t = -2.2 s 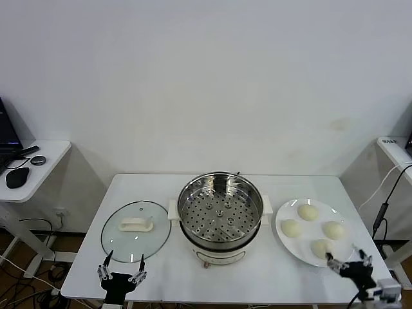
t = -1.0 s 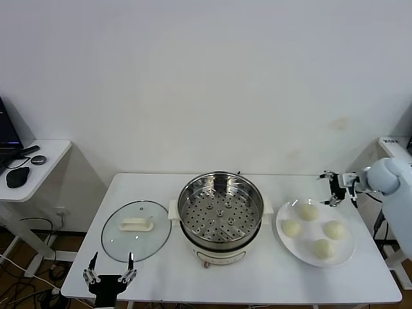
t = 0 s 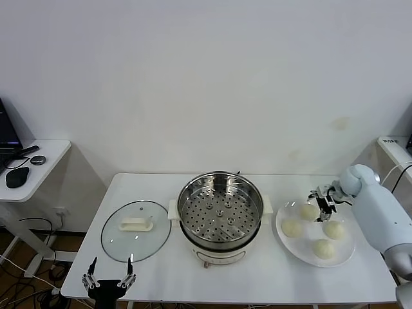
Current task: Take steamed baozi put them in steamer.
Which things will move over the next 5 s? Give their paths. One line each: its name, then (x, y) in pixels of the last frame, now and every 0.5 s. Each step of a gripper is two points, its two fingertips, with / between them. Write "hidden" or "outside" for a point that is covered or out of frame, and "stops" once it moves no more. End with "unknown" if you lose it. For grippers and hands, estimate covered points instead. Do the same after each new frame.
white steamed baozi: (308, 212) (308, 212) (308, 210) (304, 199) (283, 172) (243, 165) (221, 177) (217, 188) (218, 191) stops
robot's left gripper: (97, 257)/(129, 258) (97, 258)/(129, 258) (98, 257)/(130, 258) (100, 254)/(132, 255) (101, 250)/(132, 251) (96, 251)/(128, 251) (95, 251)/(127, 250) (94, 252)/(127, 251) (94, 251)/(127, 251) (98, 248)/(131, 248) (105, 245)/(136, 246)
robot's right gripper: (307, 201)/(314, 221) (307, 203)/(313, 223) (308, 205)/(312, 218) (308, 196)/(311, 204) (276, 164)/(280, 172) (229, 156)/(238, 162) (214, 177)/(223, 180) (212, 189)/(221, 191) (210, 188)/(229, 193) (213, 169)/(235, 180) (267, 154)/(280, 176)

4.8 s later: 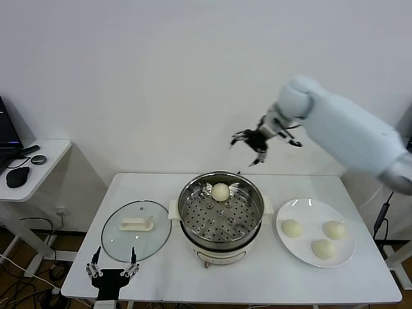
white steamed baozi: (291, 228) (291, 228) (291, 228) (291, 228) (291, 228) (290, 227) (292, 222) (289, 192) (242, 188) (210, 206) (196, 209)
robot's left gripper: (101, 246)/(133, 247) (105, 248)/(136, 249) (104, 251)/(135, 252) (105, 250)/(135, 251) (106, 251)/(136, 252) (107, 252)/(137, 253) (109, 251)/(139, 252) (111, 246)/(141, 247) (107, 244)/(138, 244) (107, 240)/(138, 240) (107, 239)/(139, 239)
robot's right gripper: (238, 149)/(255, 167) (291, 183)/(301, 206) (300, 212)/(308, 234) (290, 215)/(296, 236) (289, 217)/(294, 238) (289, 220)/(292, 236) (292, 218)/(294, 226) (281, 187)/(284, 197) (234, 189)/(237, 199) (204, 206)/(206, 216) (194, 205)/(195, 215)

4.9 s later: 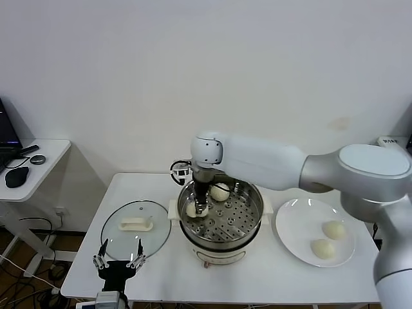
white steamed baozi: (323, 248) (323, 248) (323, 248) (323, 248) (323, 248) (323, 248) (323, 247) (323, 247) (306, 217) (284, 180) (242, 197)
robot's left gripper: (107, 239)/(139, 239) (111, 239)/(142, 239) (110, 241)/(142, 242) (110, 247)/(141, 248) (108, 253)/(139, 253) (110, 254)/(140, 255) (110, 254)/(140, 255) (110, 254)/(140, 255) (112, 251)/(141, 252) (106, 249)/(136, 249) (105, 245)/(136, 244)
robot's right gripper: (196, 206)/(197, 216) (193, 200)/(195, 218) (217, 184)/(220, 206) (290, 197)/(298, 221) (323, 232)/(335, 256) (326, 235)/(337, 258) (320, 237)/(331, 260) (318, 238)/(327, 257) (319, 230)/(324, 243) (274, 173)/(281, 185) (216, 184)/(230, 192)

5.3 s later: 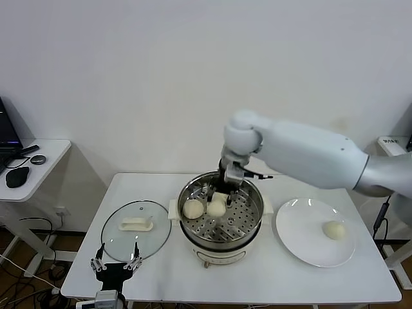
white steamed baozi: (216, 207) (216, 229) stops
robot's right gripper: (209, 209)/(224, 212) (208, 231)/(224, 230) (205, 232)/(226, 230) (206, 202)/(233, 209) (275, 171)/(288, 193) (327, 198)/(335, 220) (332, 214)/(342, 235) (332, 220)/(342, 241) (331, 220)/(339, 241) (330, 221)/(337, 239) (334, 221)/(337, 230)

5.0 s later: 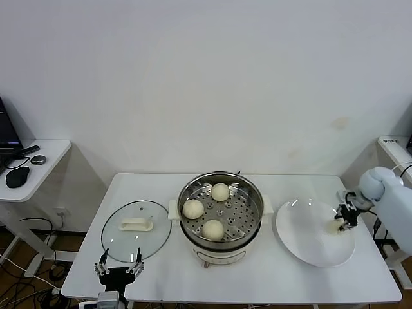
white steamed baozi: (335, 226) (302, 188) (256, 184) (244, 194) (241, 205) (241, 207) stops
robot's left gripper: (108, 248)/(138, 248) (110, 240)/(140, 241) (107, 234)/(139, 235) (107, 232)/(138, 232) (107, 231)/(138, 232) (107, 231)/(138, 231) (106, 234)/(138, 234) (103, 226)/(134, 225) (112, 210)/(134, 222) (129, 214)/(133, 229) (131, 212)/(132, 226)
robot's right gripper: (334, 221)/(337, 230) (302, 181)/(304, 190) (250, 178)/(251, 187) (235, 197)/(236, 207) (239, 202)/(240, 212) (243, 193)/(245, 214) (247, 157)/(242, 179) (281, 138)/(261, 150) (320, 183)/(297, 183) (333, 206)/(309, 202) (338, 213)/(313, 208)

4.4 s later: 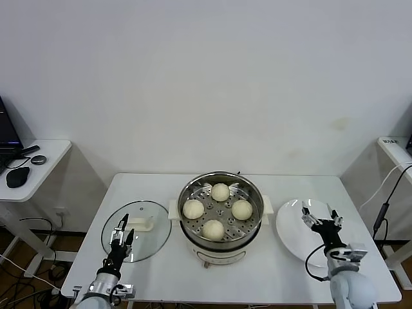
glass lid with cream handle: (136, 231) (136, 231) (136, 231) (136, 231) (135, 230) (133, 229) (126, 227) (117, 224) (131, 213) (173, 206) (195, 205)
robot's left gripper: (128, 215)/(134, 229) (130, 212)/(132, 226) (129, 210)/(130, 224) (127, 203)/(128, 217) (126, 200)/(129, 215) (126, 202)/(129, 211) (119, 208)/(121, 210) (104, 203)/(105, 205) (109, 188)/(111, 190) (158, 178)/(159, 180) (205, 174)/(206, 176)
robot's right gripper: (331, 204)/(307, 200) (337, 212)/(312, 207) (339, 216)/(314, 211) (339, 221)/(315, 215) (339, 223)/(314, 218) (337, 224)/(313, 219) (335, 224)/(311, 219) (334, 221)/(310, 216) (338, 221)/(313, 216) (341, 226)/(317, 220) (341, 228)/(317, 221)

